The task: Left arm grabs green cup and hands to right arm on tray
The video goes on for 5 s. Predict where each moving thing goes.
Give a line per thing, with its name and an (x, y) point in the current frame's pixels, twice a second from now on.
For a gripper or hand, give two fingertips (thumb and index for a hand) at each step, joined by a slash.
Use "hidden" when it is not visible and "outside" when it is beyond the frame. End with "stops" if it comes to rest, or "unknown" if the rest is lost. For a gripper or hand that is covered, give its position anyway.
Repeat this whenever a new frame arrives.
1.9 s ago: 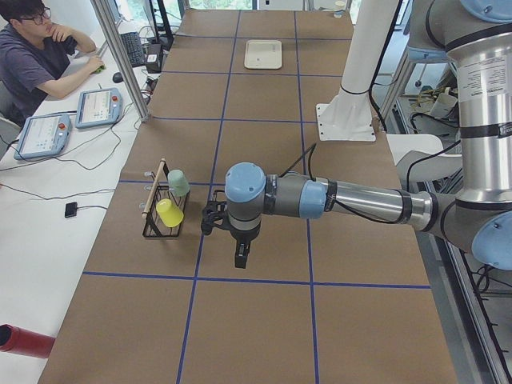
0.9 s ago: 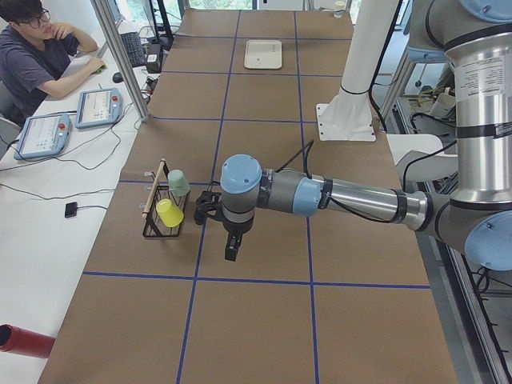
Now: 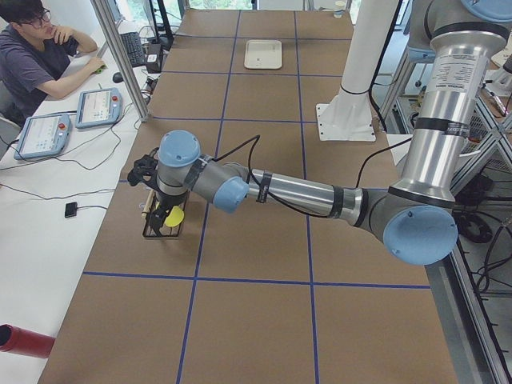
pale green cup: hidden hidden (178, 182) (178, 182) (178, 182) (178, 181) (178, 178) (173, 161) (177, 145) (187, 128) (203, 107)
robot's left gripper: (161, 225)/(177, 202) (161, 180)/(172, 160) (166, 176)/(174, 159) (170, 181)/(179, 164) (174, 184)/(182, 167) (174, 186)/(181, 172) (174, 180)/(180, 169) (169, 164)/(176, 152) (177, 145)/(183, 133) (183, 135)/(185, 121) (197, 118)/(196, 103)
robot's right gripper: (253, 4)/outside (252, 4)/outside (252, 5)/outside (252, 5)/outside (252, 5)/outside (252, 5)/outside (252, 5)/outside (252, 5)/outside (250, 5)/outside (243, 8)/(243, 5) (232, 14)/(236, 13)

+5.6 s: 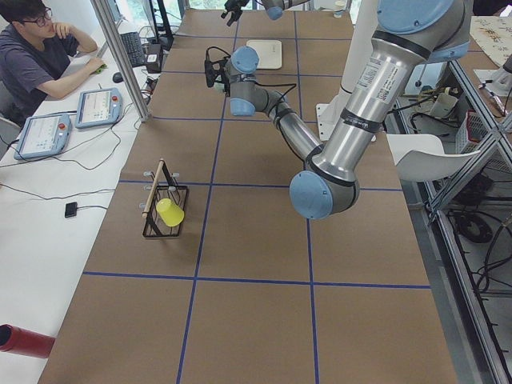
human hand on the left: (54, 29)/(51, 25) (54, 29)/(51, 25) (54, 29)/(51, 25) (53, 29)/(51, 25) (53, 30)/(51, 26) (53, 31)/(50, 27) (52, 32)/(49, 28) (63, 56)/(58, 60) (74, 75)/(68, 84) stops
robot's left gripper: (224, 91)/(222, 75) (242, 74)/(242, 59) (253, 61)/(252, 45) (261, 47)/(260, 31) (262, 43)/(260, 26) (260, 48)/(257, 32) (260, 47)/(258, 31) (263, 47)/(261, 31) stops
robot's right gripper: (223, 19)/(228, 26) (232, 21)/(233, 34) (244, 16)/(243, 33) (254, 14)/(251, 33) (264, 12)/(261, 33) (268, 12)/(265, 34) (266, 15)/(264, 37) (263, 13)/(261, 36) (260, 12)/(258, 35) (259, 13)/(257, 35) (262, 16)/(261, 32)

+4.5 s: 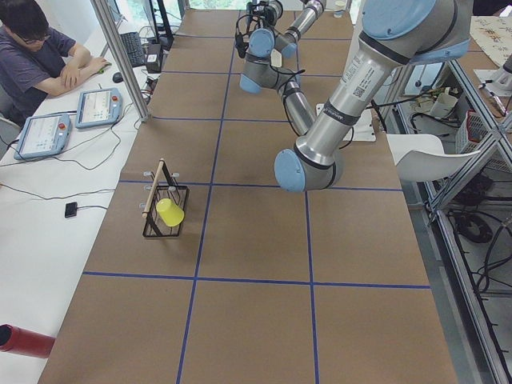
pale green cup: hidden hidden hidden hidden hidden (230, 31) (236, 32) (243, 34) (250, 35) (255, 39) (259, 45)
robot's left gripper: (266, 47)/(264, 31) (266, 47)/(264, 31) (266, 47)/(264, 31) (266, 50)/(263, 27) (264, 55)/(261, 31) (245, 78)/(242, 56) (227, 113)/(228, 93) (215, 162)/(224, 144) (208, 221)/(222, 201) (222, 260)/(233, 235) (232, 259)/(241, 233)
robot's right gripper: (259, 13)/(257, 35) (262, 16)/(260, 32) (264, 22)/(263, 29) (262, 26)/(262, 27) (252, 32)/(252, 32) (232, 30)/(233, 30) (229, 30)/(229, 30) (238, 32)/(238, 32) (250, 35)/(250, 35) (259, 38)/(259, 38) (261, 42)/(261, 41)

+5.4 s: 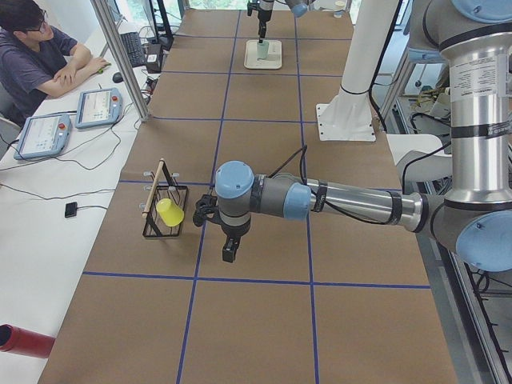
robot's left gripper: (232, 258)/(241, 232) (235, 258)/(244, 232) (246, 265)/(253, 237) (251, 268)/(256, 240) (254, 265)/(259, 236) (261, 263)/(265, 234) (263, 264)/(266, 235) (264, 265)/(268, 236) stops
robot's right gripper: (261, 43)/(260, 37) (257, 33)/(256, 25) (248, 12)/(246, 4) (253, 2)/outside (258, 2)/outside (258, 2)/outside (258, 2)/outside (255, 2)/outside stops

